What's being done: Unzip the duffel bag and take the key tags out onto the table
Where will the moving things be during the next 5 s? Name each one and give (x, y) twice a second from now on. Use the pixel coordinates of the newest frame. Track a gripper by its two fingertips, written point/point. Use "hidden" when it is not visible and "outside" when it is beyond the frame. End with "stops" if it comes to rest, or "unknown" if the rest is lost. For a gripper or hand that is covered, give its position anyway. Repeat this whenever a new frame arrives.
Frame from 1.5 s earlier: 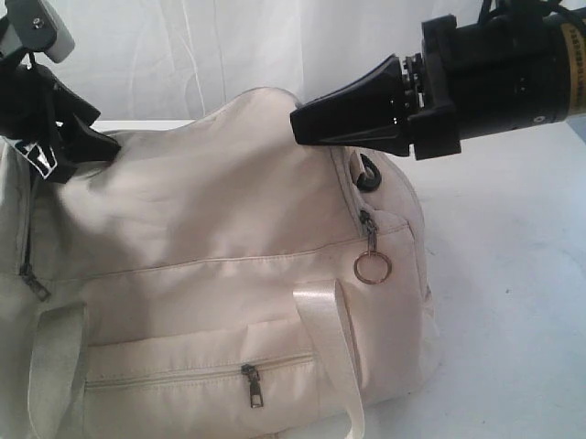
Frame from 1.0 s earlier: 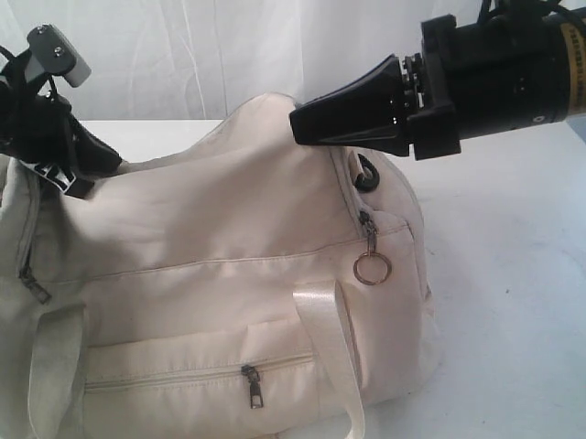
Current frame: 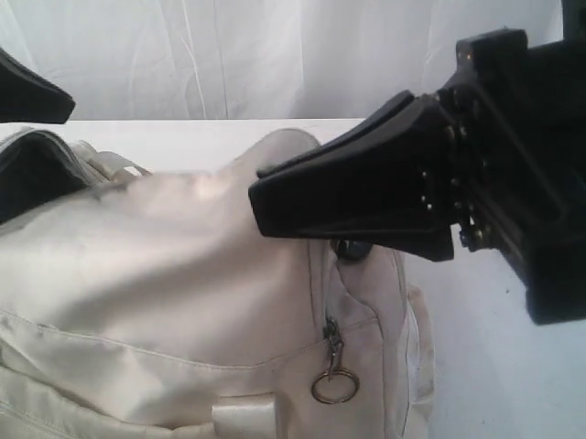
robot's left gripper: (77, 74)/(80, 76) (26, 103)/(29, 105) (3, 90)/(6, 92) outside stops
robot's right gripper: (252, 194)/(253, 191) (253, 211)/(254, 208) (180, 387)/(183, 370) outside outside outside/(229, 399) (193, 316)/(233, 256) (178, 336)/(214, 299) (185, 293)/(225, 256) (153, 241)/(193, 210) (135, 300)/(168, 266)

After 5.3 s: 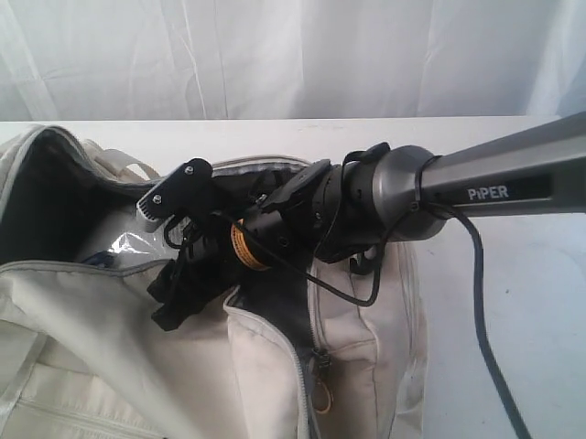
ring of coloured key tags: (90, 285) (90, 285) hidden (90, 285) (90, 285) hidden hidden hidden hidden (100, 275) (94, 277)
robot's right gripper: (149, 298)/(179, 262) (159, 278)/(161, 275) (37, 287)/(40, 283) outside outside (7, 287)/(64, 229) (31, 299)/(83, 254) (45, 318)/(85, 282) (71, 246)/(74, 244) (68, 134)/(70, 133) (92, 285)/(142, 248)

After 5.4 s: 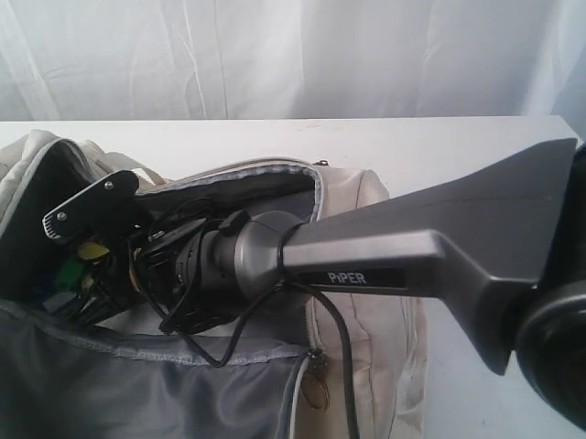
ring of coloured key tags: (90, 278) (84, 279) (113, 202) (150, 105) (304, 101) (418, 138) (472, 236) (514, 315) (499, 319) (485, 322) (483, 350)
robot's right gripper: (107, 286)/(141, 259) (115, 246)/(120, 242) (93, 162)/(97, 159) (159, 45)/(164, 42) (324, 28)/(330, 25) (556, 75)/(562, 72) (581, 239)/outside (552, 304)/(558, 302) (533, 306)/(538, 305) (519, 311)/(524, 310) (506, 316)/(546, 310)

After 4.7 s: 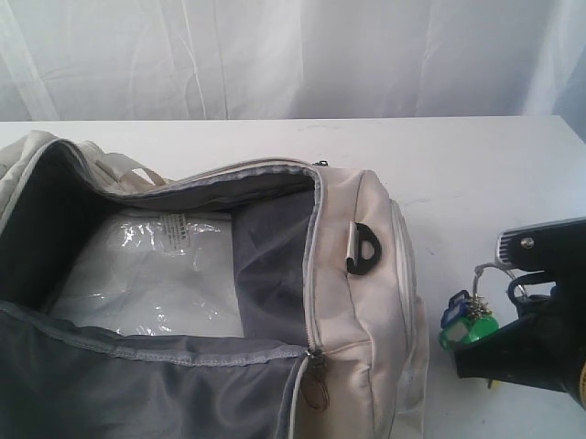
ring of coloured key tags: (479, 324) (486, 367) (489, 384) stops
robot's right gripper: (522, 312)/(529, 311) (530, 305)/outside (572, 251)/outside outside (555, 199)/(555, 199) stops

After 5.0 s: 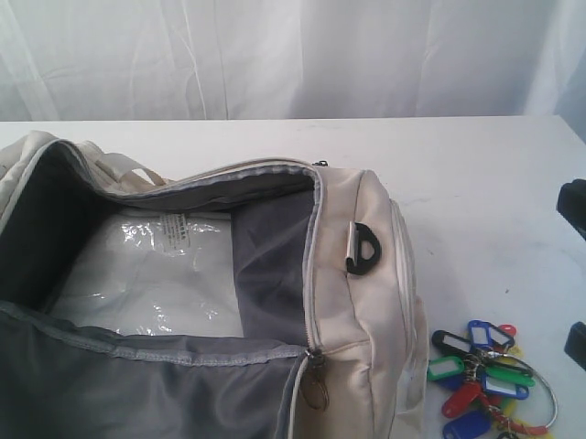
robot's right gripper: (555, 199)/(555, 199) (555, 199)/(555, 199) (580, 198)/(580, 198) (545, 244)/(545, 244) (553, 273)/(553, 273) (582, 329)/(582, 329) (572, 364)/(572, 364) outside outside outside outside

